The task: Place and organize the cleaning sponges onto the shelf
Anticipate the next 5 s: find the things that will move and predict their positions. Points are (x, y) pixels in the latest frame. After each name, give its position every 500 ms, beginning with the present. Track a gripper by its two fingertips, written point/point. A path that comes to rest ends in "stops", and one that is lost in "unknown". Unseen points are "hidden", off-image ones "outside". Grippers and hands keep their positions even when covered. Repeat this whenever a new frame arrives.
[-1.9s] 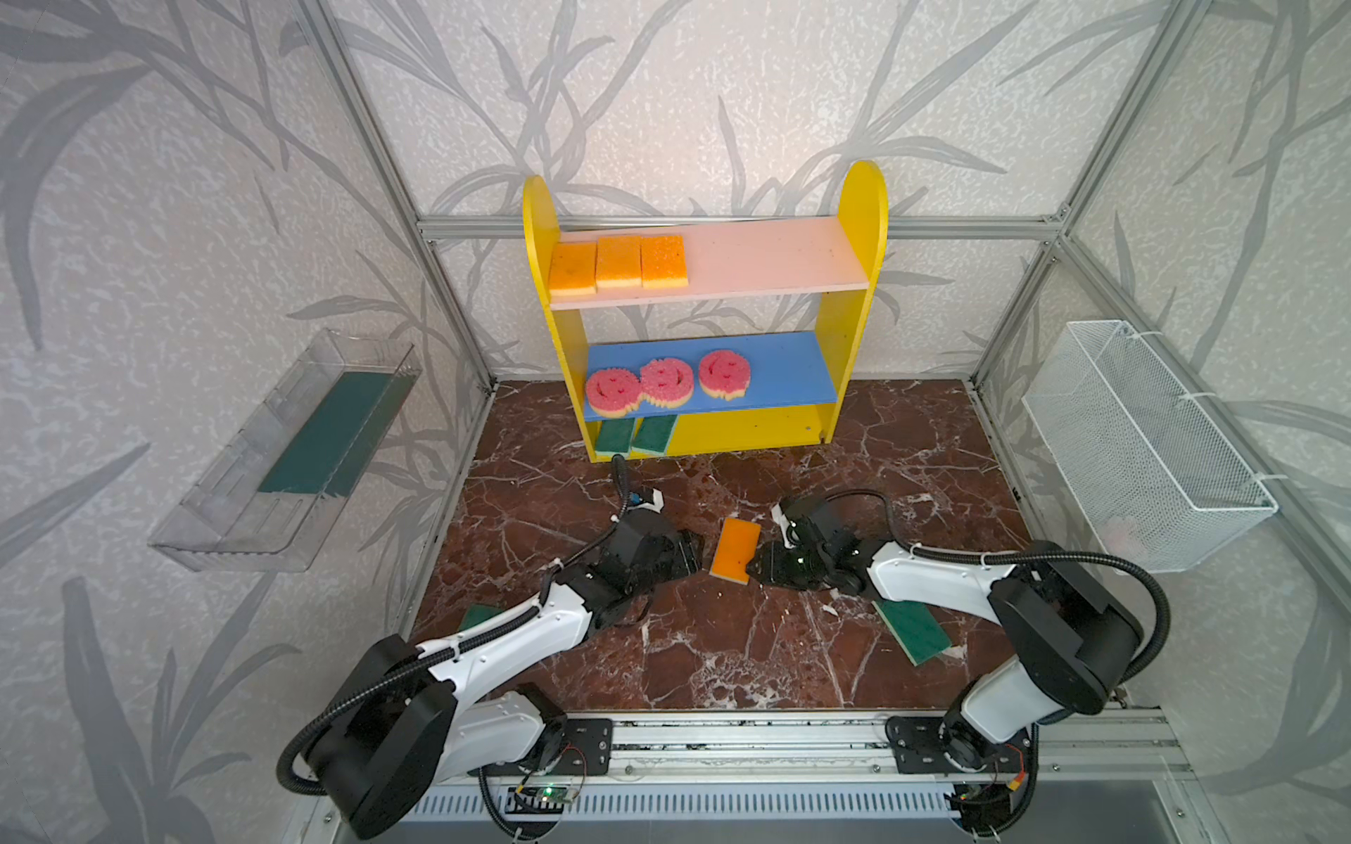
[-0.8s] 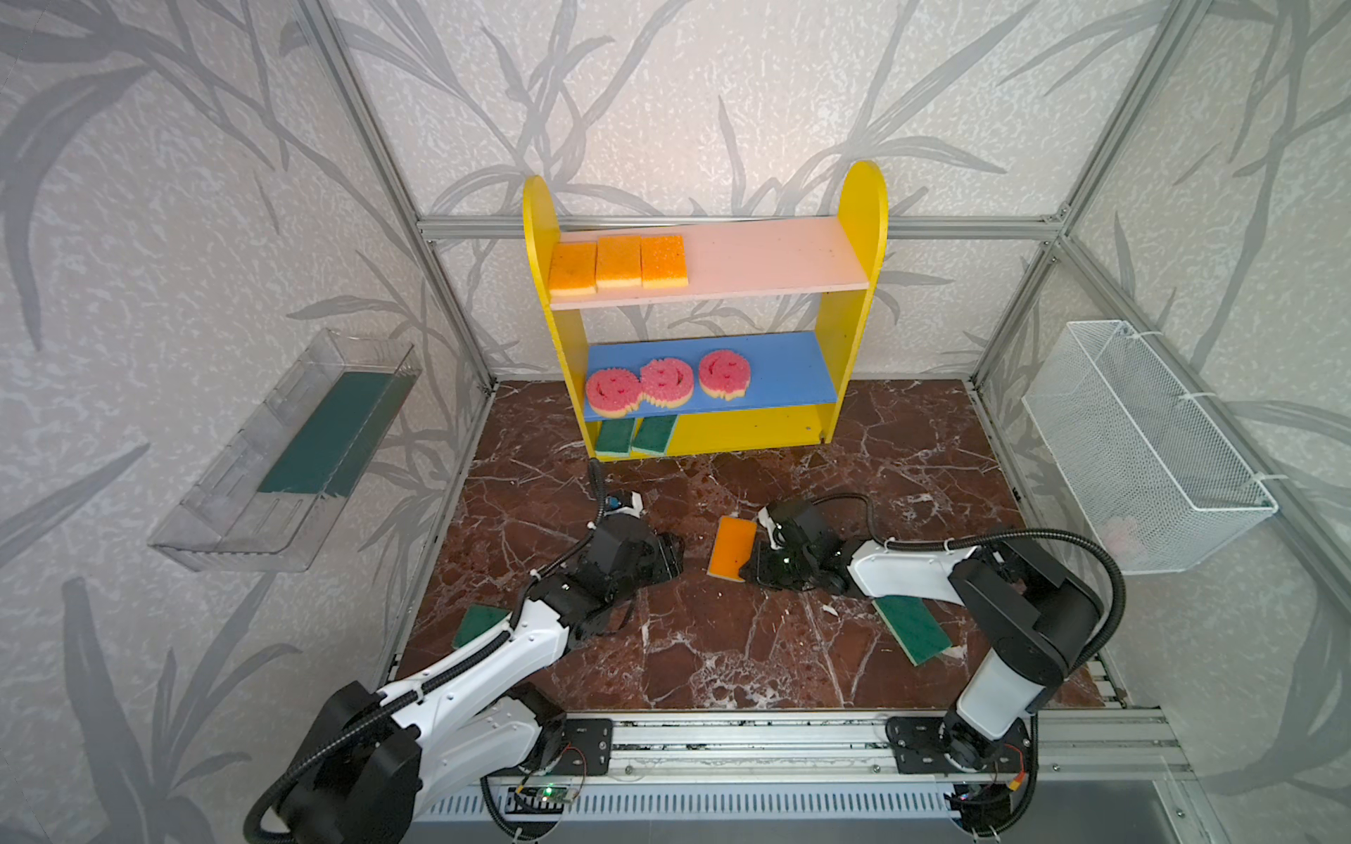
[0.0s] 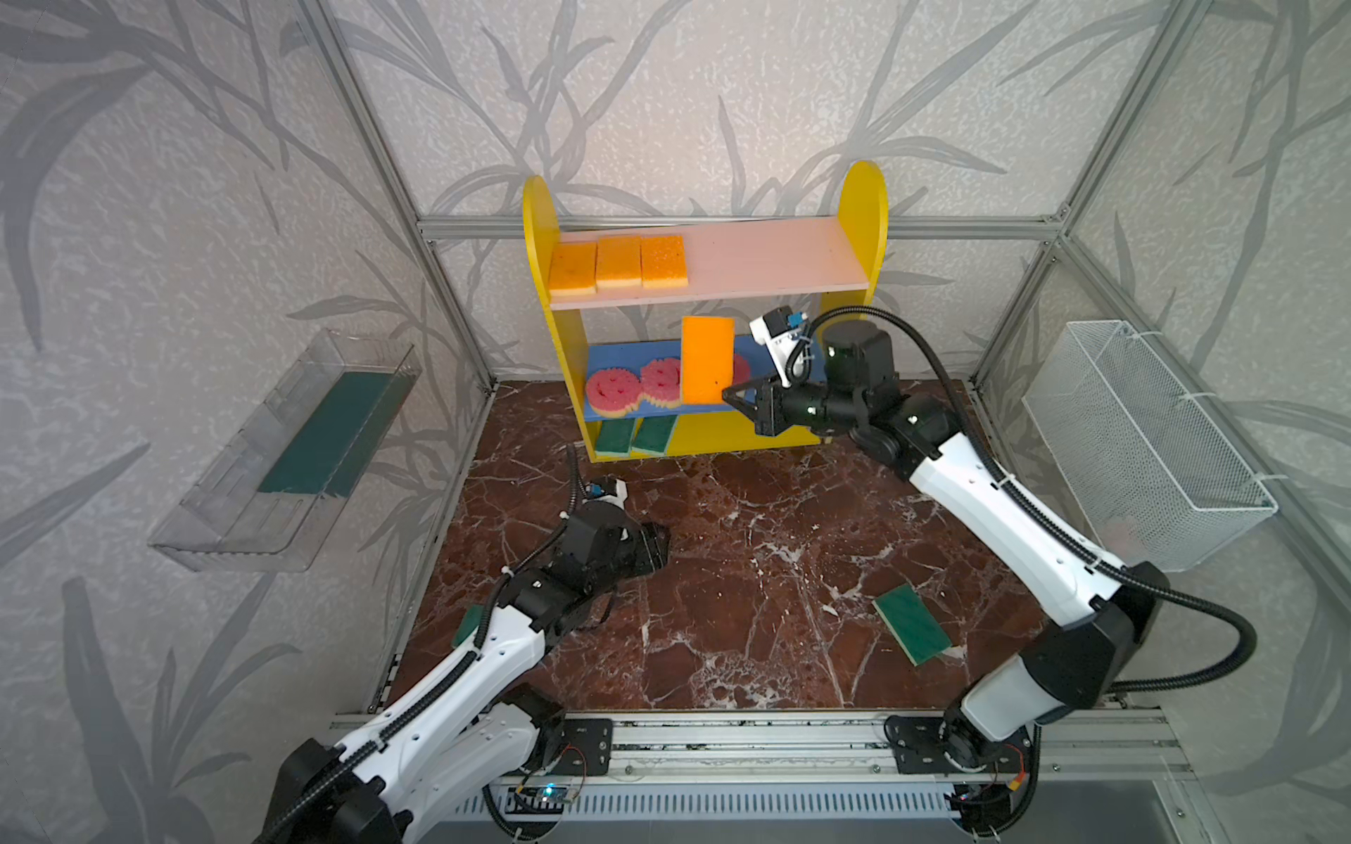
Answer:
orange sponge: (707, 359) (711, 264) (720, 247) (718, 244) (711, 252) stops
green scouring sponge: (912, 622) (912, 622) (912, 622) (912, 622) (912, 622) (912, 622) (912, 622) (912, 622) (912, 622) (888, 613) (858, 602)
robot's left gripper: (636, 538)/(668, 531) (636, 539)/(668, 533) (634, 539)/(667, 534) (634, 542)/(666, 536) (632, 542)/(665, 536) (630, 543)/(663, 537) (629, 517)/(664, 513) (678, 539)/(712, 541) (718, 558)/(750, 561) (710, 572)/(742, 575) (685, 573)/(717, 575)
robot's right gripper: (724, 394)/(725, 394) (726, 299)/(726, 299) (739, 281)/(739, 280) (732, 285)/(733, 284) (723, 283)/(738, 277) (721, 283)/(739, 275) (732, 301)/(755, 294) (835, 450)/(863, 452) (884, 561)/(911, 576) (874, 583)/(898, 600) (762, 552)/(784, 559)

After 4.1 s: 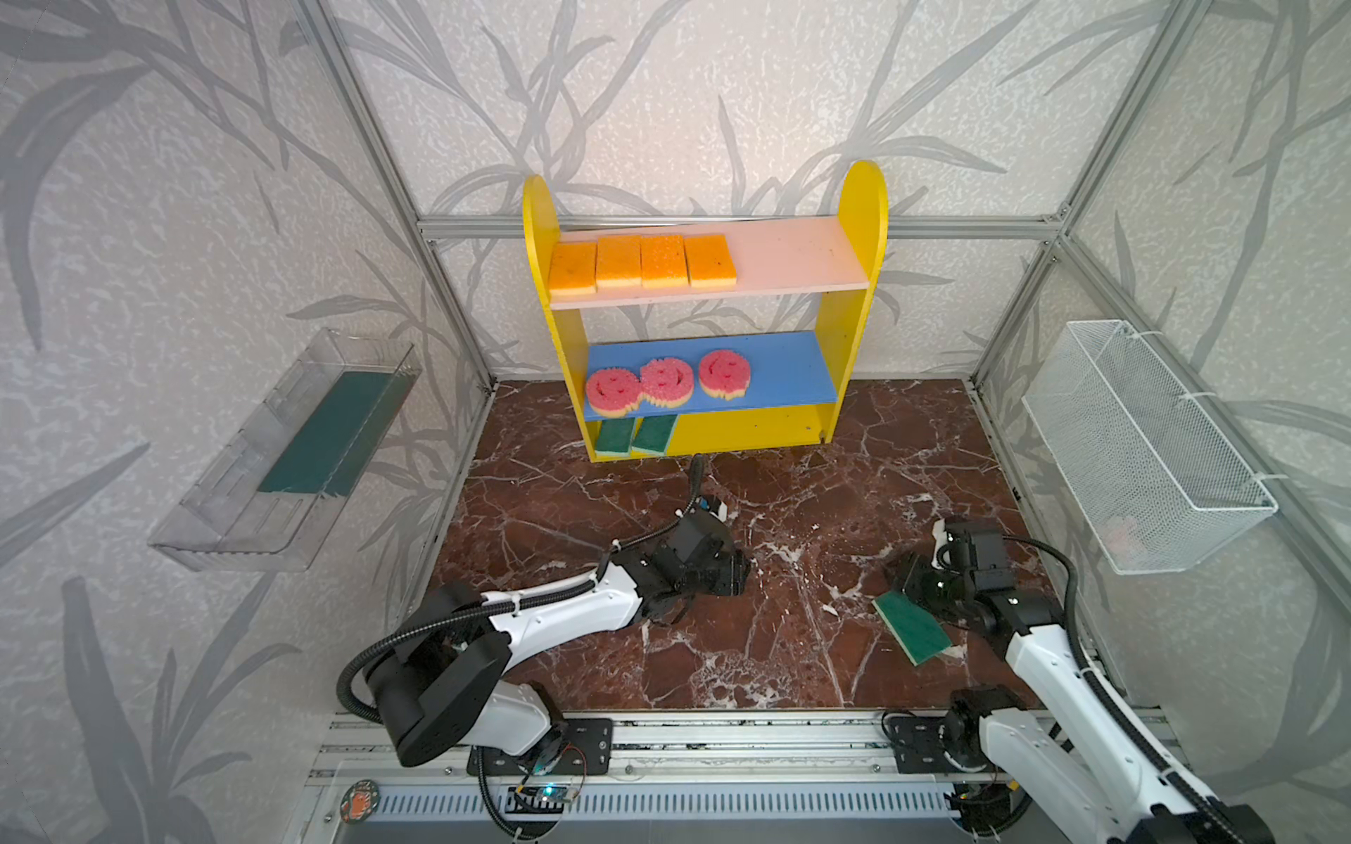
green scouring sponge: hidden hidden (481, 629) hidden hidden hidden hidden hidden hidden (701, 556) (718, 555)
green scouring sponge: (912, 622) (882, 611) (852, 600) (840, 595) stops
robot's left gripper: (717, 563)/(749, 566) (708, 572)/(740, 574) (673, 577)/(705, 579) (606, 585)/(640, 574) (512, 631)/(555, 583) (489, 653)/(520, 597) (493, 659)/(519, 606) (503, 642)/(524, 604) (598, 579)/(629, 558) (698, 560)/(737, 552) (670, 553)/(723, 543)
robot's right gripper: (885, 570)/(911, 586) (860, 577)/(884, 592) (736, 541)/(757, 548) (690, 496)/(710, 499) (717, 522)/(737, 524) (722, 529)/(741, 531) (724, 529)/(743, 531) (732, 531)/(750, 533) (772, 514)/(789, 519) (829, 537)/(847, 546) (792, 548)/(810, 552)

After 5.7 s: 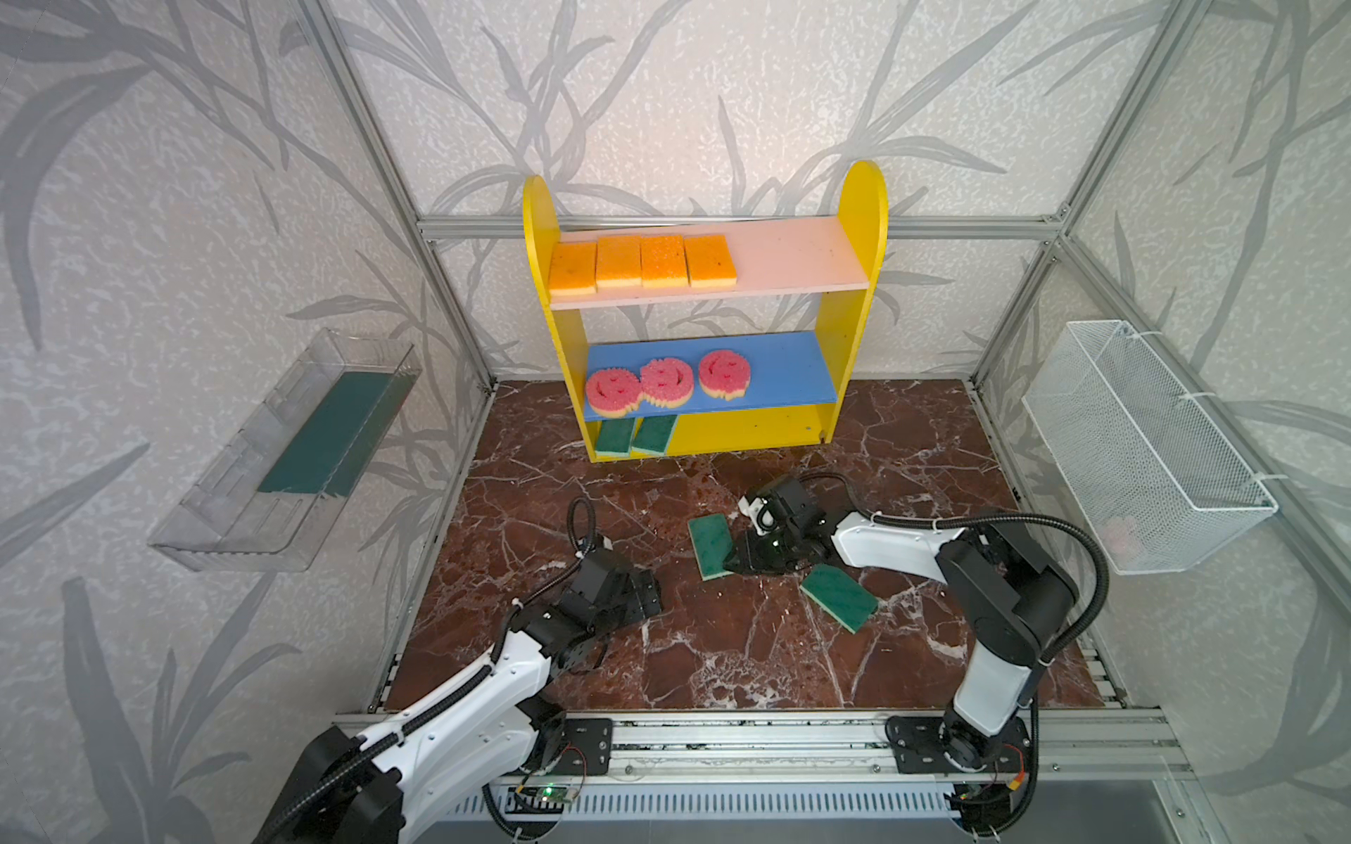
green scouring sponge: (711, 546) (711, 543) (710, 522) (698, 476) (692, 450) (689, 442) stops
robot's right gripper: (725, 567)/(740, 568) (725, 571)/(733, 572) (727, 554)/(728, 554) (700, 490)/(701, 490) (699, 476)/(700, 476) (697, 466)/(698, 466) (696, 461)/(697, 462) (691, 457)/(706, 465) stops

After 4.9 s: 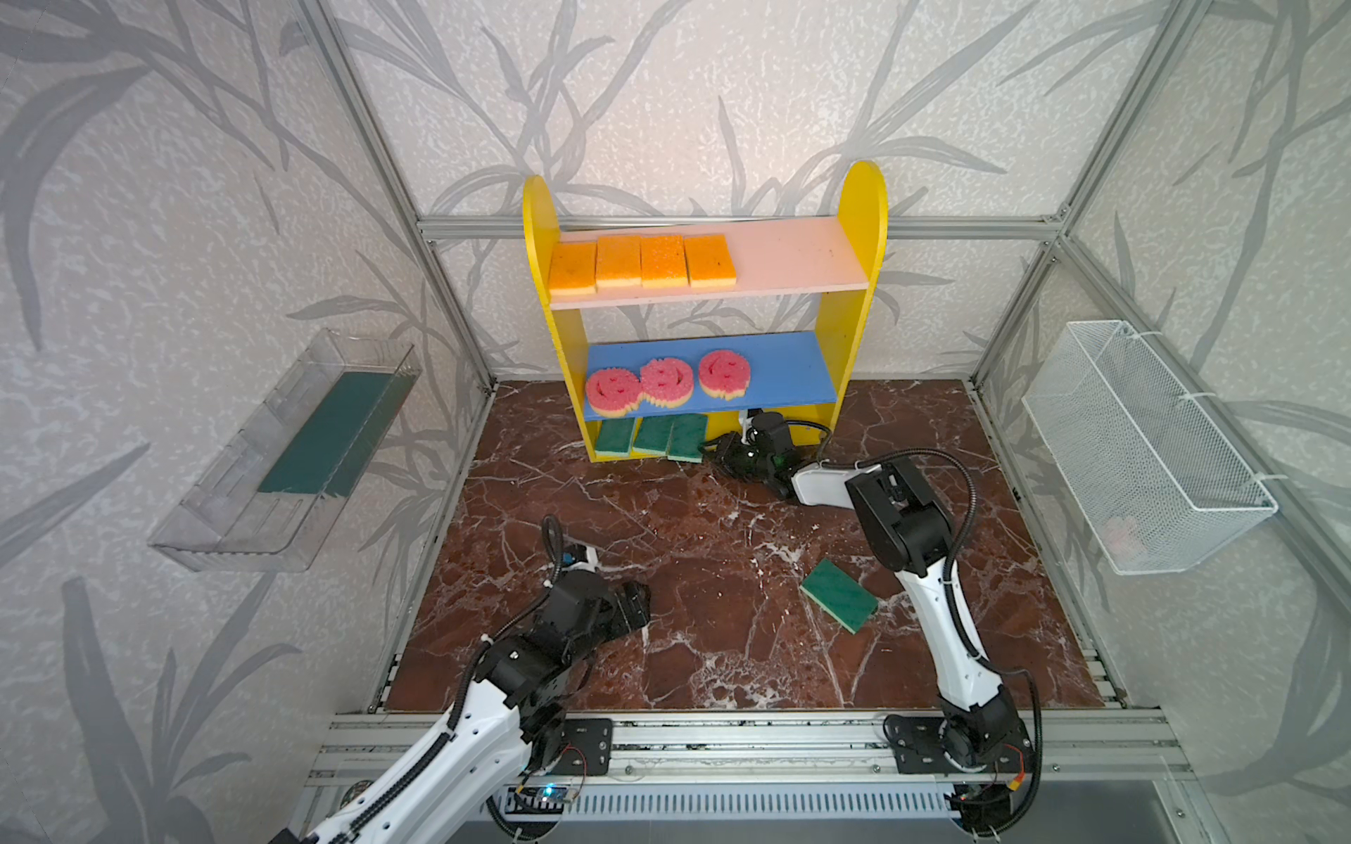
robot's left gripper: (605, 607)/(648, 591) (605, 608)/(648, 591) (604, 610)/(648, 593) (606, 602)/(649, 586) (606, 602)/(649, 586) (606, 603)/(649, 586) (606, 603)/(650, 586) (606, 603)/(650, 587) (607, 598)/(654, 583) (629, 590)/(678, 582) (691, 575)/(740, 575)
robot's right gripper: (698, 447)/(705, 454) (701, 453)/(702, 454) (704, 452)/(704, 453) (706, 449)/(707, 450) (703, 437)/(703, 438) (703, 438)/(704, 439) (696, 438)/(697, 439) (689, 434)/(694, 438) (686, 436)/(701, 446) (727, 468)/(742, 478) (837, 505)/(849, 515)

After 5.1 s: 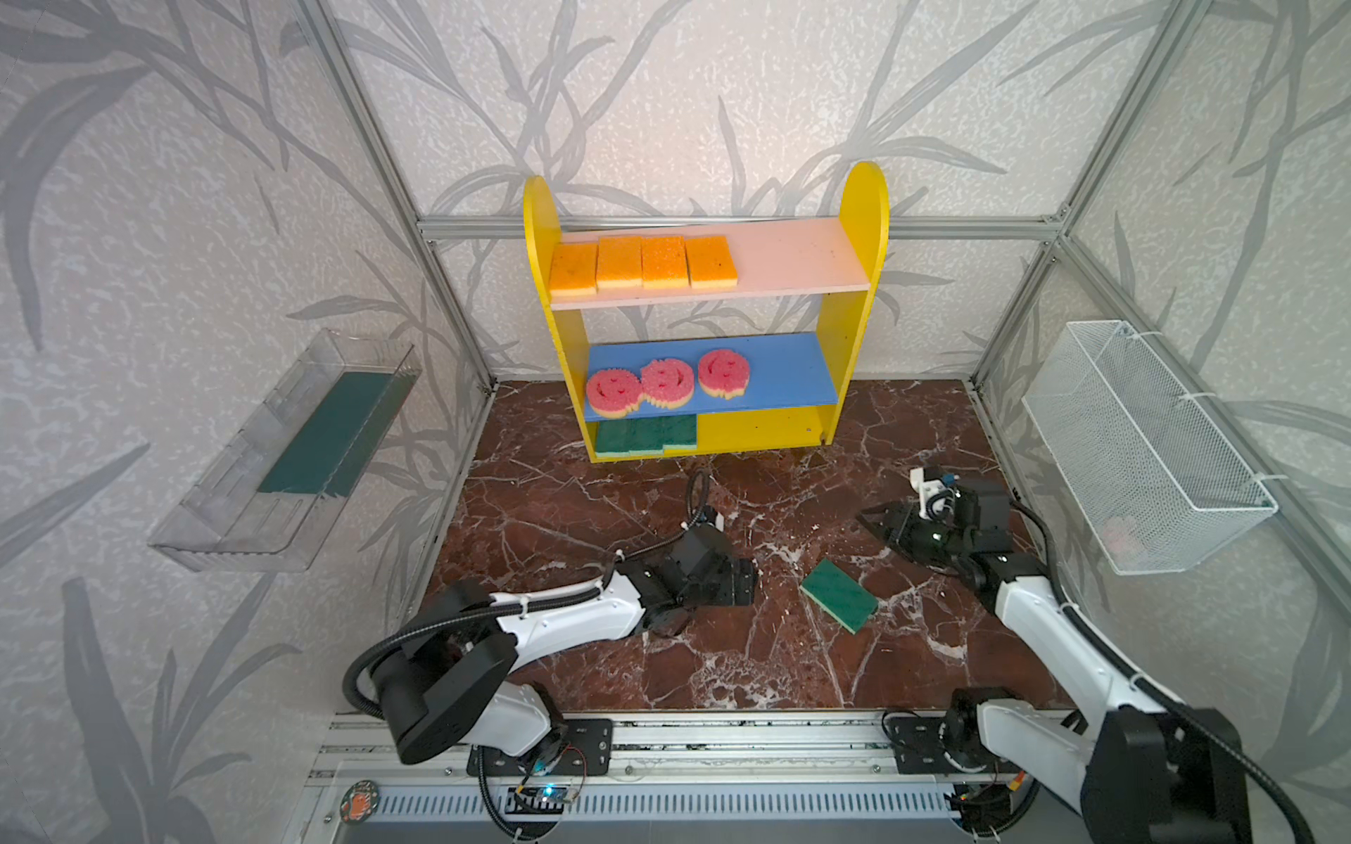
green scouring sponge: (840, 595) (840, 595) (840, 595) (815, 590) (798, 584) (797, 584) (786, 573) (760, 536) (737, 487) (726, 458) (721, 439)
robot's left gripper: (708, 575)/(756, 577) (734, 583)/(781, 587) (724, 587)/(771, 590) (703, 584)/(750, 587) (679, 582)/(727, 582) (673, 582)/(721, 581) (670, 581)/(718, 579) (656, 574)/(703, 568) (641, 571)/(687, 562) stops
robot's right gripper: (856, 515)/(868, 526) (866, 582)/(882, 597) (861, 589)/(878, 605) (830, 604)/(847, 614) (810, 605)/(827, 612) (811, 601)/(826, 611) (801, 601)/(802, 602) (774, 558)/(774, 559) (749, 508)/(750, 508) (738, 476)/(739, 477) (734, 455)/(735, 456)

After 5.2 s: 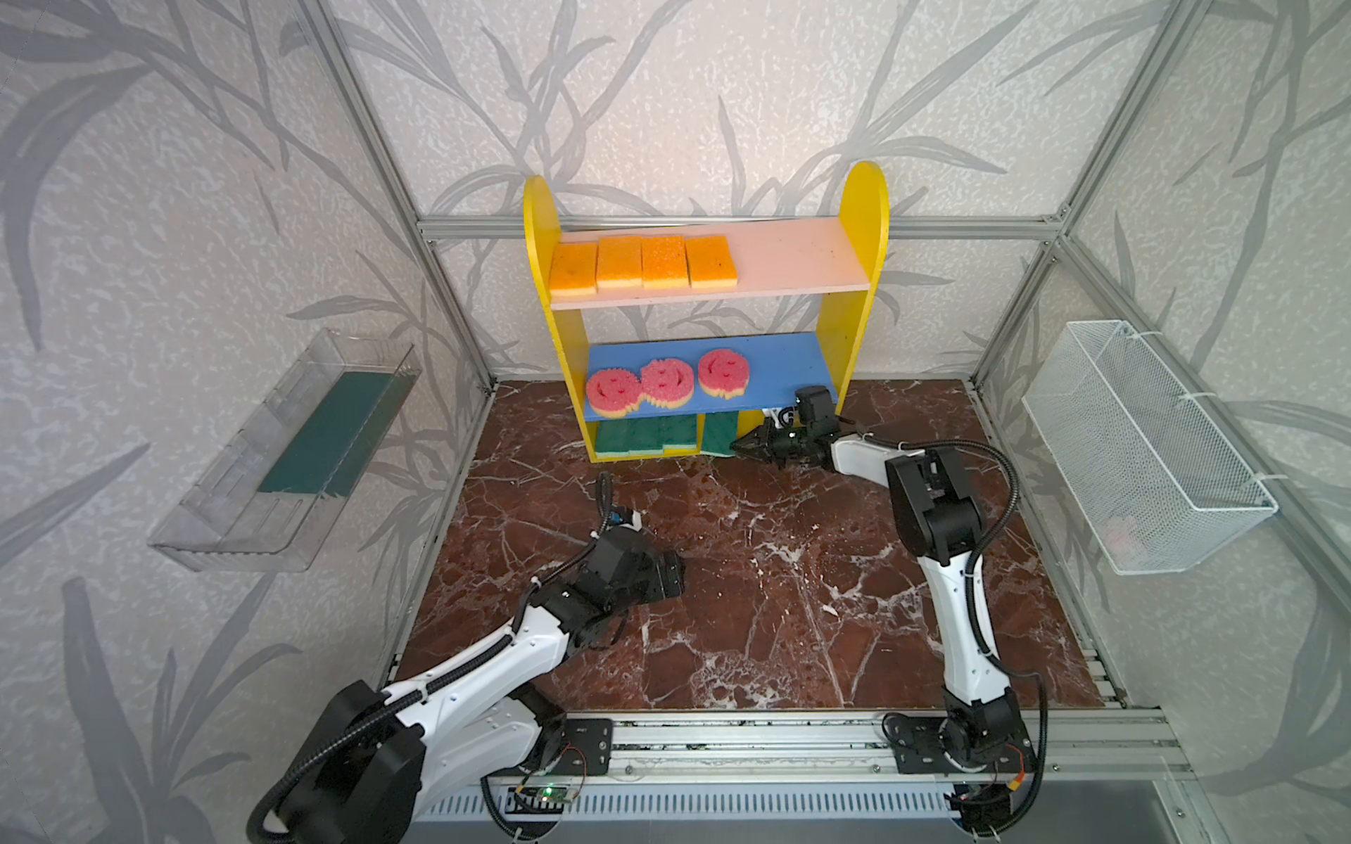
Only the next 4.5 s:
robot's left gripper: (636, 572)/(683, 564) (631, 577)/(679, 570) (632, 577)/(680, 569) (631, 578)/(679, 570) (631, 573)/(679, 566) (627, 578)/(675, 570) (626, 578)/(673, 570) (624, 583)/(673, 575) (619, 569)/(668, 561) (577, 537)/(636, 532)
robot's right gripper: (731, 446)/(732, 447) (727, 440)/(728, 440) (727, 439)/(729, 440) (725, 436)/(735, 445) (736, 455)/(746, 465) (720, 466)/(723, 469) (722, 455)/(723, 455) (724, 450)/(724, 450) (732, 463)/(733, 464) (774, 467)/(780, 469)

